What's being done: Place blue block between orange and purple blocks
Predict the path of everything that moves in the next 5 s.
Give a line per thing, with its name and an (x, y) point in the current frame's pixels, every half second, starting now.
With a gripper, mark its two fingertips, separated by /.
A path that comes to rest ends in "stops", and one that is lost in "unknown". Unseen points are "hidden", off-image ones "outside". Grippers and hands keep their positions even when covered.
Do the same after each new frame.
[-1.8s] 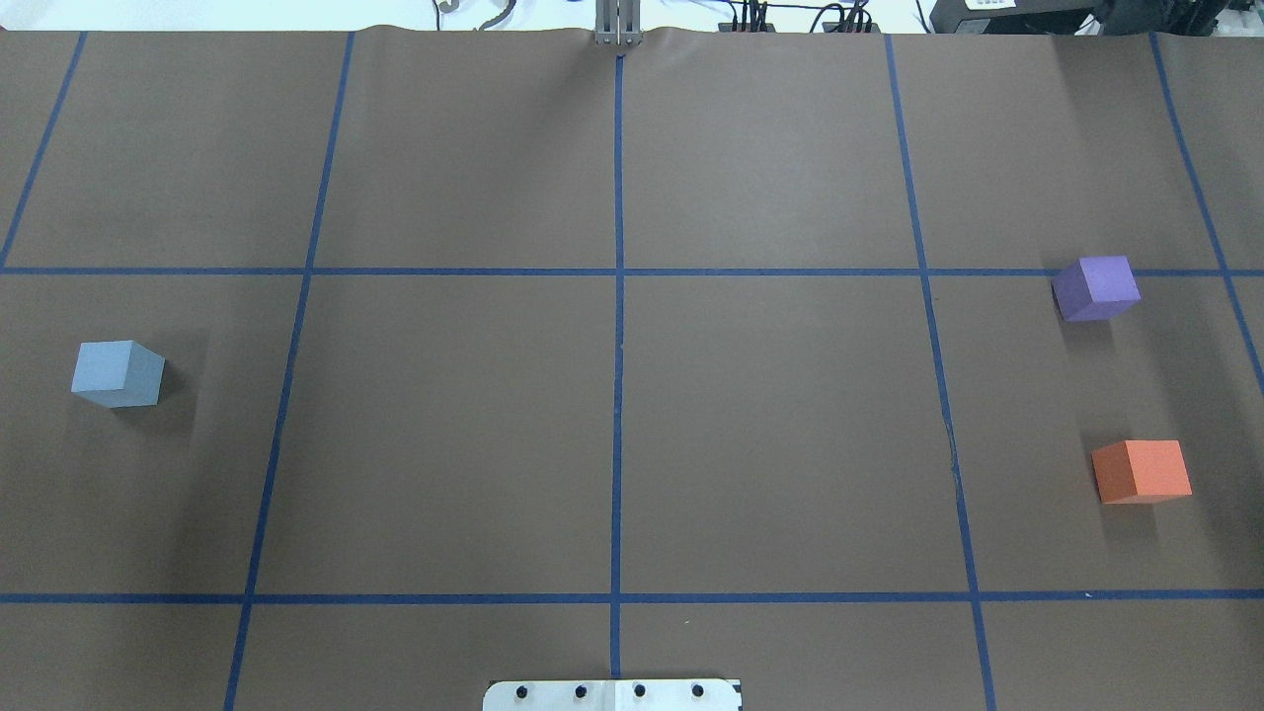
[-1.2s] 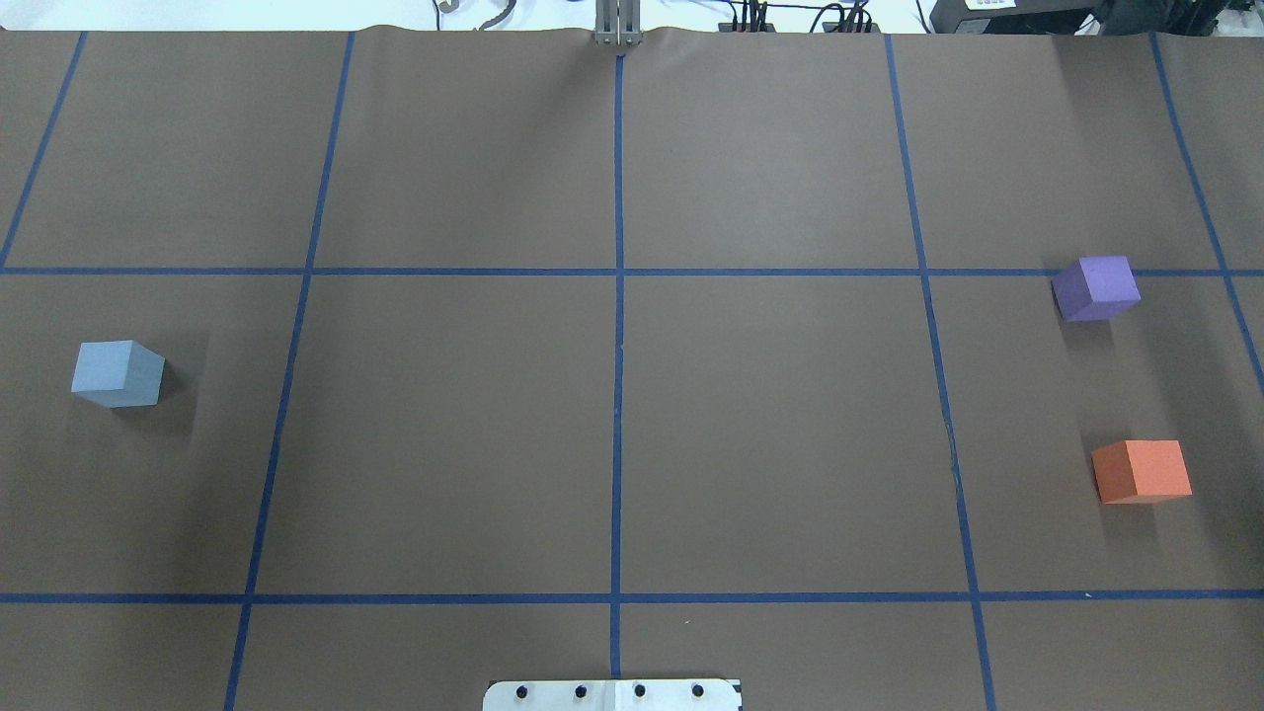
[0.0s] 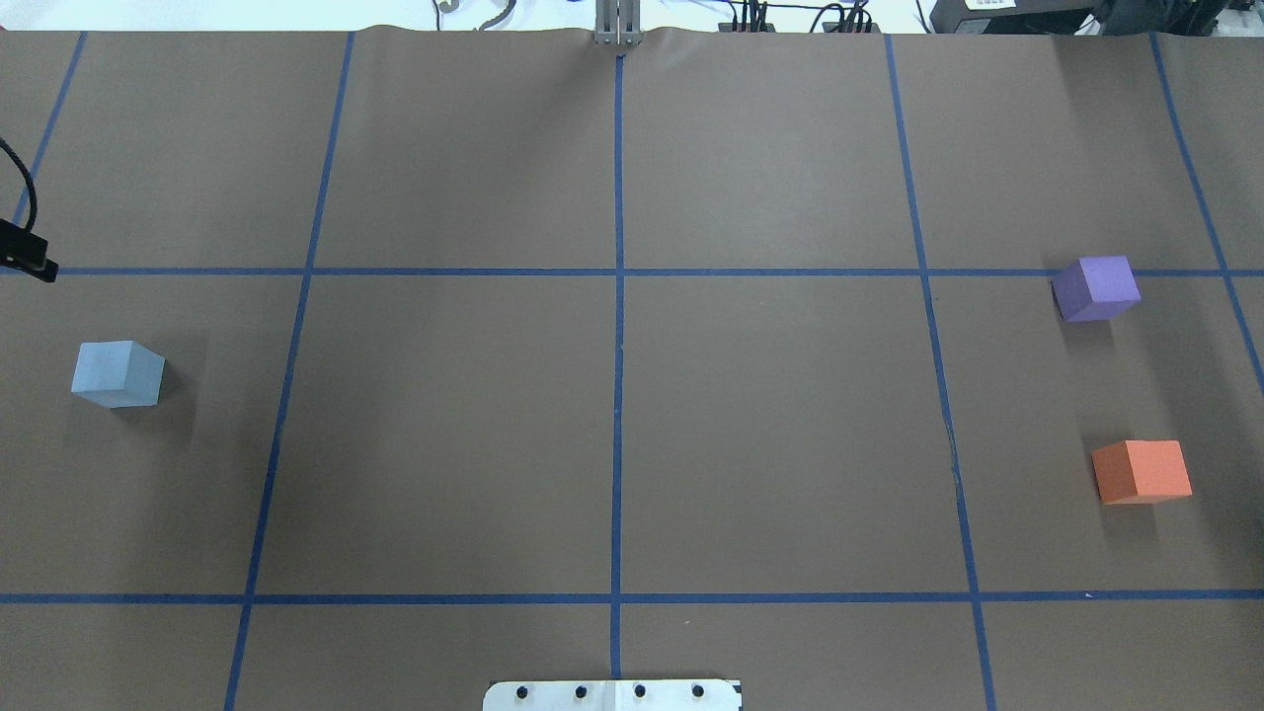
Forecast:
light blue block: (119, 373) (119, 373) (119, 373) (119, 374) (120, 375) (131, 380) (209, 330) (421, 303) (531, 308) (606, 319) (616, 334)
robot's left gripper: outside/(49, 275) (54, 324)/(135, 319) (58, 345)/(139, 342) (59, 361)/(140, 360) (77, 380)/(151, 379) (116, 390)/(163, 387) (191, 340)/(243, 336) (392, 307)/(442, 300) (554, 298)/(601, 292) (584, 330)/(627, 327) (586, 334)/(651, 330)
robot's right gripper: outside outside outside outside outside outside outside outside outside outside (1203, 122)/outside

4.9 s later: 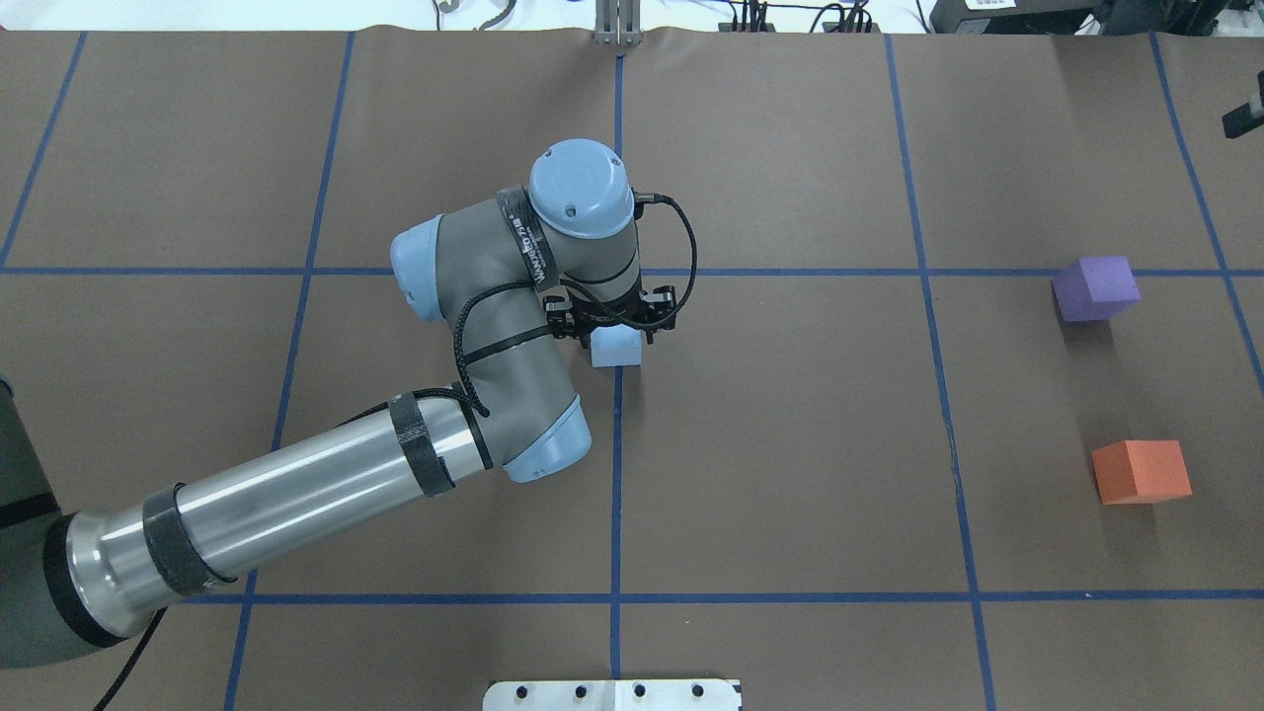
light blue block: (616, 334) (616, 334) (616, 334) (616, 334) (616, 334) (616, 334) (616, 334) (622, 321) (646, 299) (857, 241) (1066, 250)
robot's left gripper: (587, 338)/(643, 334) (558, 284)/(636, 273) (407, 238)/(489, 228) (202, 217)/(288, 220) (113, 203)/(201, 215) stops
robot's right gripper: (1228, 125)/outside (1040, 126)/(1121, 144) (779, 204)/(866, 217) (601, 270)/(686, 272) (571, 312)/(649, 308) (582, 323)/(656, 315) (586, 336)/(657, 326) (596, 346)/(647, 338) (623, 310)/(671, 304) (822, 240)/(878, 240) (1060, 256)/(1119, 252)

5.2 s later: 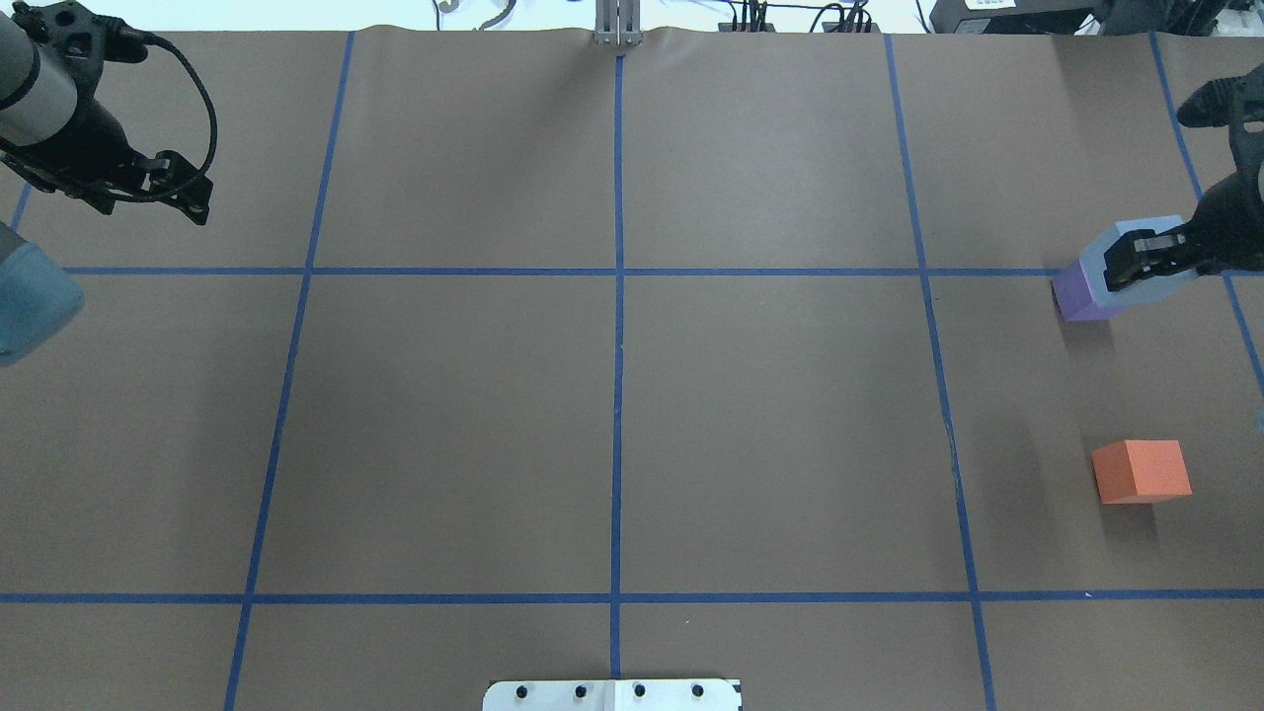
light blue block: (1138, 261) (1133, 297) (1127, 333) (1124, 363) (1122, 373) stops
robot's left gripper: (112, 206)/(200, 217) (113, 207)/(201, 218) (114, 207)/(202, 219) (114, 207)/(201, 219) (114, 206)/(202, 218) (115, 206)/(202, 218) (87, 195)/(176, 208) outside/(5, 199) outside outside outside
robot's right gripper: (1108, 277)/(1165, 271) (1132, 318)/(1182, 313) (1124, 346)/(1172, 341) (1106, 375)/(1153, 370) (1108, 381)/(1154, 376) (1094, 372)/(1172, 363) (1181, 290)/outside outside outside outside outside

